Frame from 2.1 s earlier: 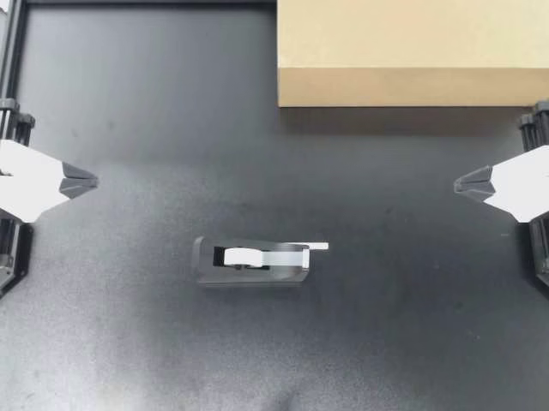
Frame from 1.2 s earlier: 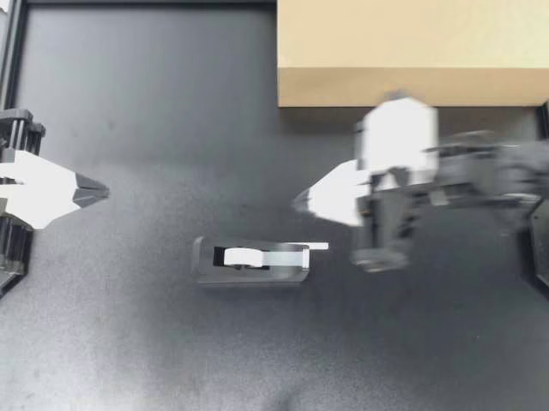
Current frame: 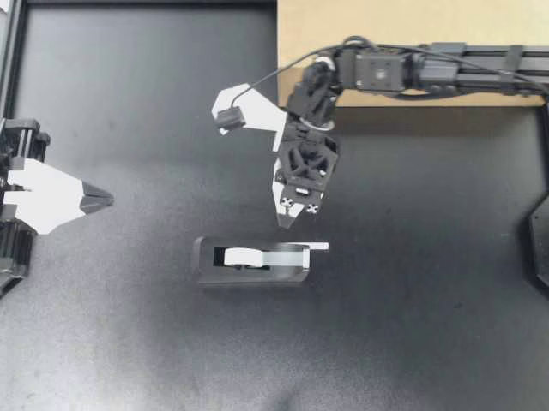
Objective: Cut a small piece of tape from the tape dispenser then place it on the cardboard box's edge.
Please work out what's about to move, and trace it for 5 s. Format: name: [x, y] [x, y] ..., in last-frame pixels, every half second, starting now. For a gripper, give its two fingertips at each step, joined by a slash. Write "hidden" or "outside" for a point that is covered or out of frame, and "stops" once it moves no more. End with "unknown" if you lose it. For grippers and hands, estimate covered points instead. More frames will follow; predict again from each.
small piece of translucent tape: [291, 259] [291, 259] [291, 259] [291, 259] [291, 259] [294, 260] [312, 262] [327, 262] [325, 263] [314, 249] [300, 230]
robot's left gripper: [97, 201]/[97, 202] [100, 203]/[100, 204] [105, 205]/[105, 206] [105, 206]/[105, 207] [105, 207]/[105, 208] [105, 207]/[105, 208] [105, 207]/[105, 208] [105, 207]/[105, 208] [105, 207]/[105, 208] [117, 212]/[117, 212] [155, 207]/[155, 213]
robot's right gripper: [285, 222]/[285, 221] [282, 236]/[285, 217] [283, 257]/[286, 237] [284, 266]/[286, 246] [285, 261]/[286, 253] [283, 258]/[283, 257] [305, 258]/[305, 257] [321, 258]/[322, 257] [324, 258]/[324, 256] [326, 239]/[326, 238] [311, 215]/[311, 214]

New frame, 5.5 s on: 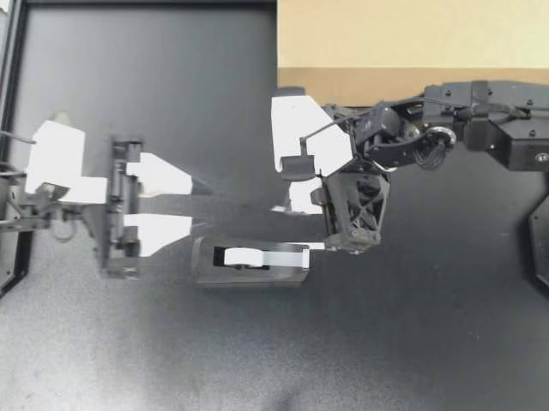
small piece of translucent tape: [287, 211] [272, 206] [267, 205] [268, 204] [270, 202] [271, 199] [276, 126] [281, 53] stops
robot's left gripper: [199, 190]/[199, 230] [237, 194]/[238, 234] [248, 196]/[248, 235] [248, 215]/[248, 217] [248, 216]/[248, 216] [249, 215]/[249, 215] [250, 107]/[250, 107] [263, 61]/[263, 61] [265, 60]/[265, 60] [266, 65]/[266, 65] [266, 65]/[266, 65]
robot's right gripper: [292, 208]/[292, 206] [274, 202]/[274, 200] [272, 204]/[271, 202] [273, 205]/[273, 203] [276, 214]/[275, 202] [280, 207]/[279, 171] [315, 124]/[322, 87] [312, 54]/[318, 38] [304, 51]/[304, 50] [294, 60]/[294, 59] [288, 54]/[288, 54]

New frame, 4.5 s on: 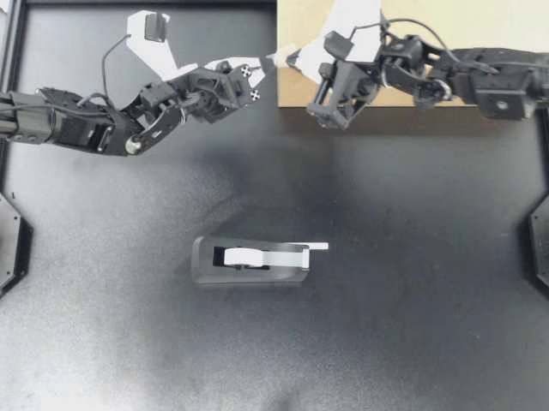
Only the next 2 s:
robot's left gripper: [266, 65]/[266, 65] [266, 65]/[266, 65] [263, 67]/[265, 67] [250, 72]/[268, 71] unknown
robot's right gripper: [294, 60]/[294, 59] [288, 54]/[288, 54] [283, 49]/[283, 49] [283, 48]/[283, 48] unknown

